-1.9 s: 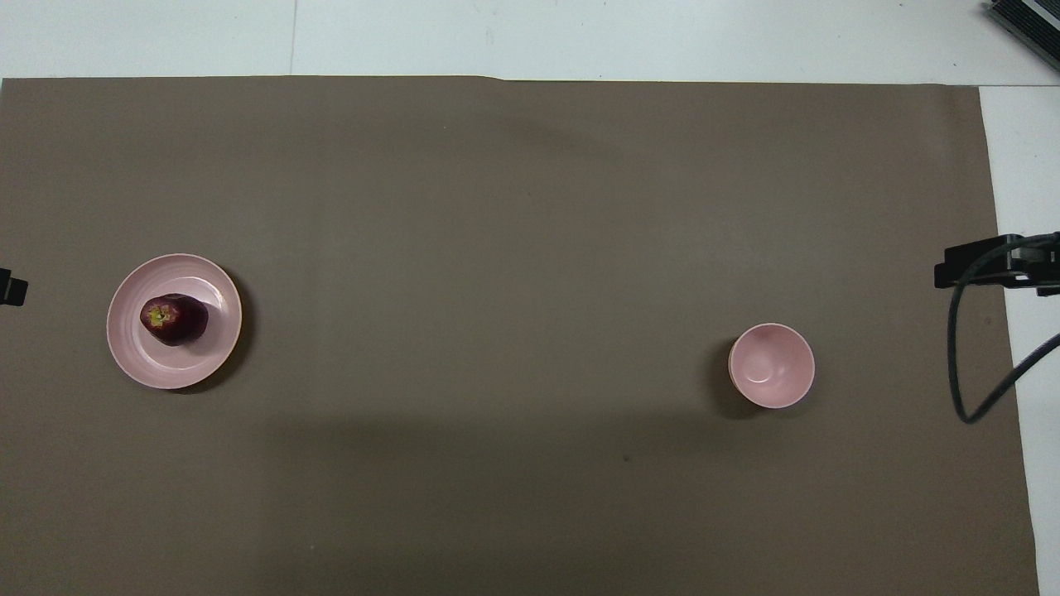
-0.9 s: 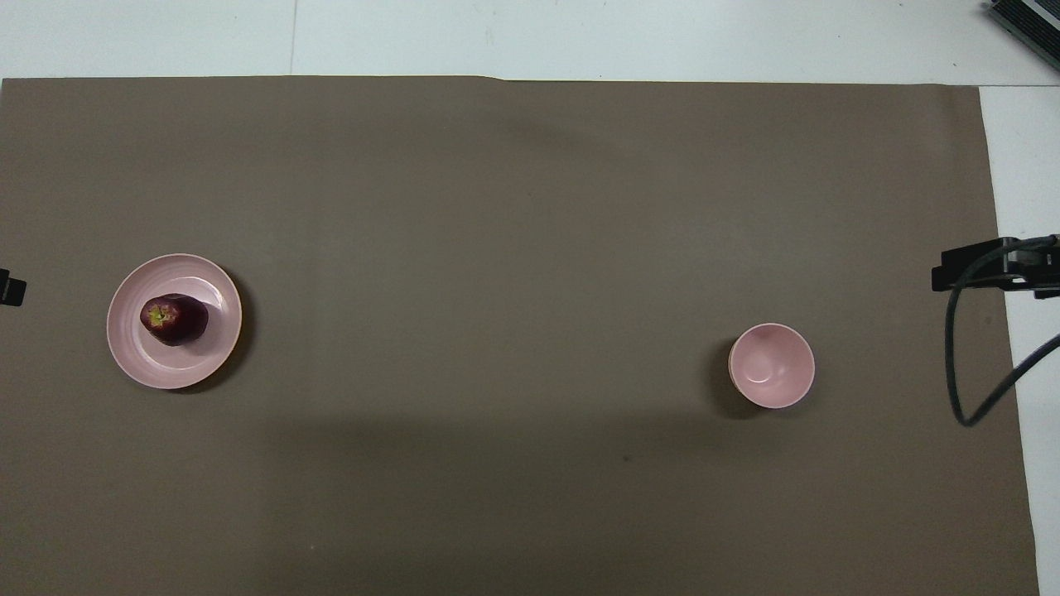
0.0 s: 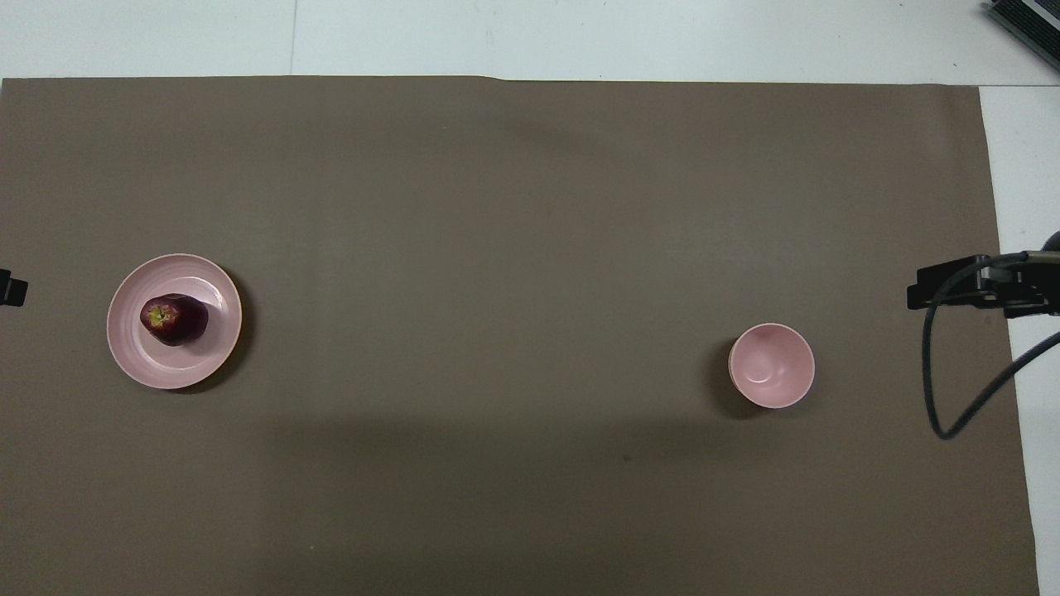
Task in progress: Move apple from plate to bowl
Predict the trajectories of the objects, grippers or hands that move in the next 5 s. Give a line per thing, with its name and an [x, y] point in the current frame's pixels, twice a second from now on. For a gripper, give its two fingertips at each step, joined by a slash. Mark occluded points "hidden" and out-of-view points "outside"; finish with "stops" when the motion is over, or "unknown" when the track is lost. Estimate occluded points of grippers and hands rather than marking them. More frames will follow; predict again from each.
dark red apple: [174, 318] [174, 318] [174, 318] [174, 318] [175, 317] [174, 312] [182, 300] [272, 295] [400, 299] [440, 304] [452, 305]
robot's left gripper: [15, 297]/outside [23, 281]/outside [100, 263]/[16, 252] [151, 290]/[83, 281] [194, 316]/[140, 308] [189, 308]/[148, 302] [193, 290]/[151, 283] [309, 283]/[271, 282] [413, 288]/[374, 291] [471, 296]/[429, 302] [472, 292]/[431, 299]
robot's right gripper: [999, 307]/[909, 299] [900, 327]/[822, 304] [778, 328]/[717, 288] [679, 331]/[632, 281] [629, 345]/[585, 297] [598, 355]/[553, 309] [553, 341]/[520, 282] [498, 329]/[477, 262] [469, 337]/[451, 269] [465, 341]/[448, 272] [459, 335]/[446, 283]

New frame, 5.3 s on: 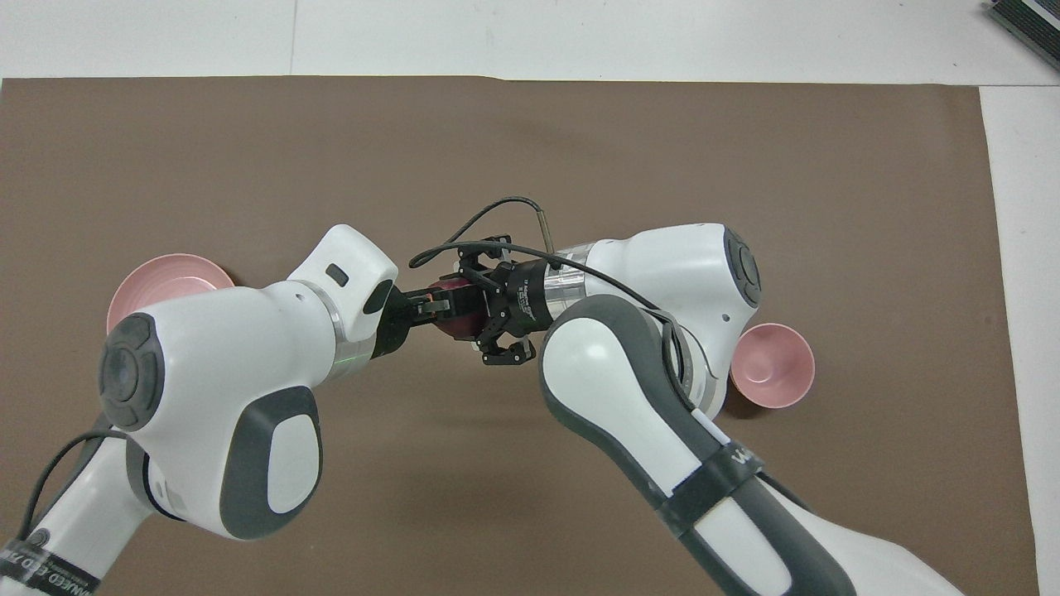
dark red apple: [459, 306] [456, 306] [482, 299] [622, 277] [723, 288] [770, 322] [787, 354] [775, 358] [761, 364] stops
robot's left gripper: [475, 294]/[428, 302] [417, 332]/[350, 335] [259, 298]/[179, 281] [116, 250]/[12, 233] [90, 249]/outside [83, 249]/outside [81, 269]/outside [74, 296]/outside [62, 296]/outside stops
robot's right gripper: [459, 335]/[446, 283] [460, 334]/[447, 283] [531, 307]/[508, 262] [641, 278]/[601, 251] [746, 273]/[697, 268] [806, 315]/[759, 315] [801, 351]/[756, 351] [805, 355]/[745, 355] [881, 318]/[810, 314] [993, 300]/[905, 291] [1051, 301]/[951, 291]

